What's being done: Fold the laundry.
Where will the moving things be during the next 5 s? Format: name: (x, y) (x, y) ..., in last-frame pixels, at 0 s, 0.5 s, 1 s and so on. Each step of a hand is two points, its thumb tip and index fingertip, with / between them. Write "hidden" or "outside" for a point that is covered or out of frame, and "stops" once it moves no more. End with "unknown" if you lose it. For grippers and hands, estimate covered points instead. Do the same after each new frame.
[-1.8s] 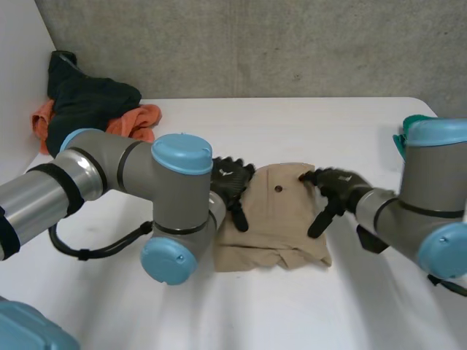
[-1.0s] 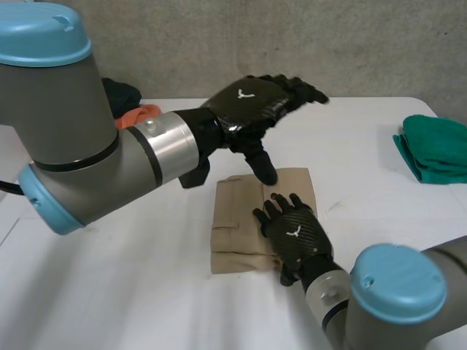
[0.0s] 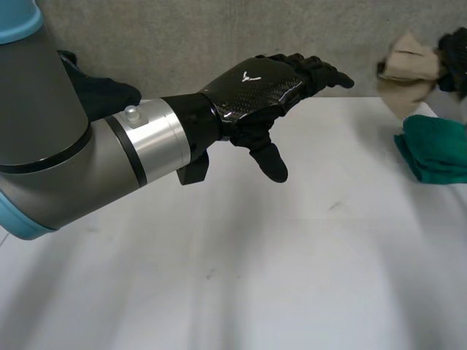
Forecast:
tan shorts: (420, 73) (440, 140) (440, 146) stops
dark navy shorts: (88, 108) (88, 108) (88, 108) (88, 105) (89, 94) (195, 102) (259, 236) (256, 252) (272, 224) (272, 158) (258, 141)
left robot hand: (281, 178)/(352, 85) (277, 189)/(341, 102) (186, 51)/(201, 0) (133, 92)/(137, 52) (86, 100)/(82, 70) (162, 71)/(172, 42) (248, 225)/(268, 183) (210, 290)/(230, 260) (186, 247)/(203, 208) (166, 104)/(176, 73) (172, 112)/(179, 84)
right robot hand: (441, 84)/(434, 55) (463, 102)/(466, 66) outside outside (356, 214)/(331, 135) (371, 207)/(349, 126) (378, 239)/(355, 167) (364, 263)/(344, 221) (397, 198)/(382, 162) (383, 93)/(370, 61) (341, 122)/(331, 94)

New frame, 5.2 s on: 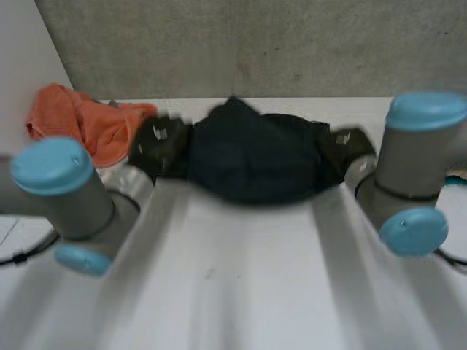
dark navy shorts: (252, 153) (250, 175) (250, 174) (250, 171) (258, 187) (268, 203) (274, 179) (294, 188) (314, 197) (289, 202) (274, 206)
left robot hand: (182, 168)/(190, 135) (165, 186)/(184, 124) (154, 233)/(167, 201) (163, 226)/(176, 197) (163, 232)/(180, 202) (168, 214)/(185, 181) (214, 111)/(223, 86) (216, 145)/(229, 96) (217, 180)/(235, 106) (223, 155)/(241, 79) (237, 148)/(263, 70)
right robot hand: (328, 171)/(320, 144) (350, 214)/(326, 147) (336, 239)/(312, 195) (322, 219)/(303, 190) (340, 231)/(318, 203) (361, 230)/(340, 204) (341, 149)/(329, 128) (384, 171)/(370, 145) (427, 193)/(411, 162) (354, 176)/(323, 126) (309, 179)/(272, 121)

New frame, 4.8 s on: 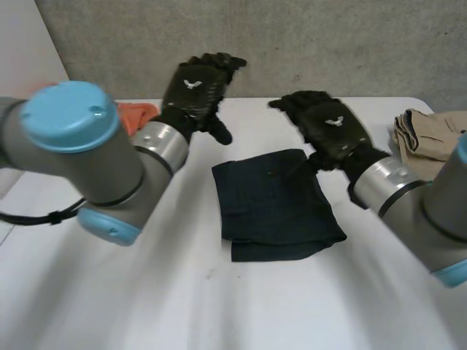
dark navy shorts: (274, 206) (274, 206) (274, 206) (300, 161) (436, 74) (441, 114) (443, 130) stops
orange towel: (93, 127) (93, 127) (93, 127) (93, 127) (93, 127) (93, 127) (93, 127) (115, 141) (170, 176) (226, 210) (242, 224)
left robot hand: (227, 140)/(244, 63) (251, 159)/(290, 79) (275, 178)/(335, 94) (287, 176)/(358, 86) (290, 163)/(365, 64) (299, 169)/(375, 68) (183, 148)/(226, 72) (94, 139)/(105, 91) (170, 174)/(185, 132) (247, 208)/(265, 174) (228, 242)/(247, 205)
right robot hand: (310, 166)/(271, 104) (307, 199)/(275, 146) (304, 231)/(279, 188) (325, 179)/(309, 141) outside outside outside (346, 165)/(320, 95) (362, 181)/(339, 111) (378, 197)/(357, 126) (367, 233)/(341, 173)

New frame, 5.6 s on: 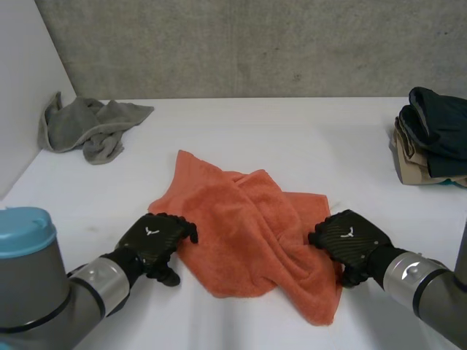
orange towel: (248, 233) (251, 231) (263, 177) (269, 241) (266, 240) (265, 206) (278, 53) (249, 160) (244, 181) (245, 180) (251, 188)
left robot hand: (175, 281)/(195, 239) (192, 261)/(206, 234) (181, 123)/(185, 100) (192, 188)/(199, 167) (180, 205)/(195, 159) (188, 182)/(191, 164) (136, 49)/(138, 33) (140, 182)/(144, 161) (121, 222)/(128, 186) (121, 231)/(127, 207) (110, 208)/(114, 195)
right robot hand: (344, 281)/(311, 239) (332, 258)/(311, 228) (380, 124)/(361, 99) (331, 177)/(314, 151) (372, 210)/(351, 158) (379, 187)/(371, 163) (411, 51)/(412, 32) (361, 189)/(349, 168) (361, 218)/(348, 198) (361, 220)/(347, 200) (380, 222)/(360, 201)

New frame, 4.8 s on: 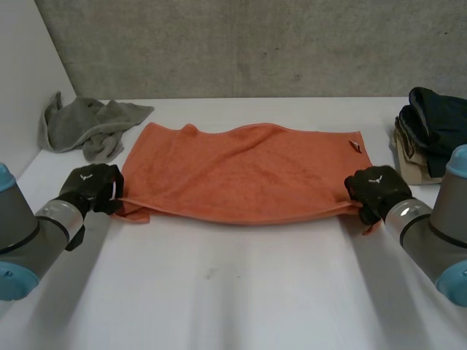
orange towel: (246, 175) (259, 208) (266, 44) (257, 141) (254, 215) (264, 223) (274, 216) (276, 216) (274, 218) (263, 220) (250, 223)
left robot hand: (118, 206)/(119, 195) (98, 210)/(106, 195) outside outside (120, 235)/(136, 213) (142, 200)/(164, 162) (157, 183)/(183, 126) (157, 182)/(183, 119) (158, 187)/(183, 122) (164, 189)/(190, 122) (172, 191)/(198, 120)
right robot hand: (363, 217)/(351, 197) (405, 230)/(374, 206) outside outside (394, 230)/(377, 213) (396, 194)/(381, 168) (411, 176)/(398, 138) (427, 203)/(413, 159) (432, 245)/(414, 200) (402, 253)/(382, 213) (362, 253)/(343, 218)

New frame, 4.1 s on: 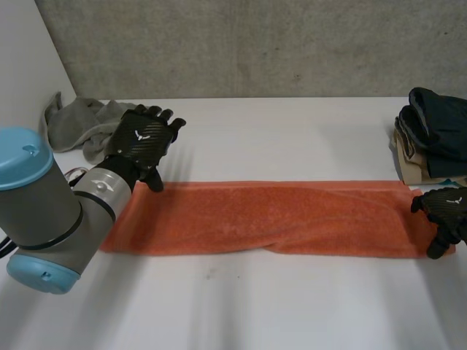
orange towel: (274, 218) (260, 221) (247, 224) (233, 227) (239, 229) (243, 231) (241, 231) (239, 231) (236, 215) (282, 152) (451, 77)
left robot hand: (158, 188)/(183, 122) (165, 190)/(191, 121) (173, 191)/(200, 120) (181, 192)/(208, 119) (177, 182)/(198, 105) (190, 210)/(203, 138) (224, 247)/(243, 181) (254, 215)/(302, 135) (274, 191)/(339, 103) (275, 171)/(344, 72) (263, 144)/(323, 39)
right robot hand: (433, 254)/(414, 209) (394, 253)/(375, 214) (354, 253)/(335, 219) (314, 252)/(296, 225) (285, 230)/(257, 178) (271, 228)/(242, 165) (273, 251)/(250, 194) (269, 269)/(239, 206) (266, 250)/(237, 191) (266, 175)/(252, 135) outside

